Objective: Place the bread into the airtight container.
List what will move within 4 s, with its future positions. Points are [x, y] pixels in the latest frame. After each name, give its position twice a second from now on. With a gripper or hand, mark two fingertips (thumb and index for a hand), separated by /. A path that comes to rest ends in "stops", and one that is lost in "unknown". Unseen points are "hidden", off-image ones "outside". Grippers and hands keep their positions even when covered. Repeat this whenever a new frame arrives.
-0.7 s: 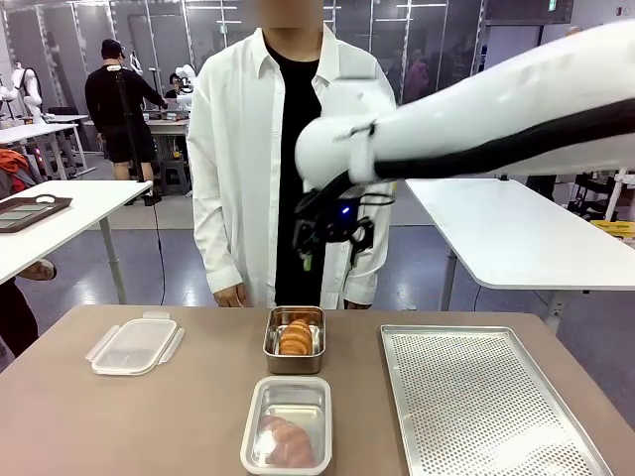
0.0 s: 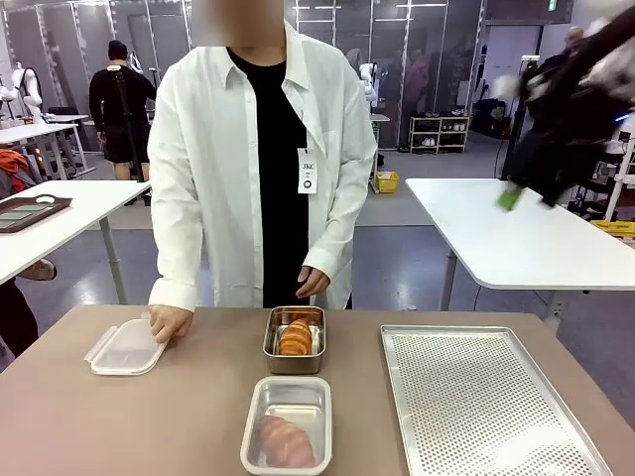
clear plastic lid with latches: [133, 345] [264, 297] [293, 312] [294, 330] stops
human hand on the left: [154, 332]/[159, 341] [236, 293]/[232, 301] [263, 305]/[251, 313] [271, 322]/[257, 330] [271, 325]/[261, 331] [280, 337]/[271, 343] [290, 356]/[283, 366] [256, 326]/[249, 335] [235, 308]/[229, 316]
human hand on the right: [299, 280]/[297, 295] [318, 285]/[328, 296] [319, 305]/[338, 325] [317, 318]/[336, 345] [317, 315]/[328, 342] [308, 313]/[317, 334] [290, 310]/[293, 322] outside outside
robot's right gripper: [537, 210]/[496, 211] outside/[598, 168] stops

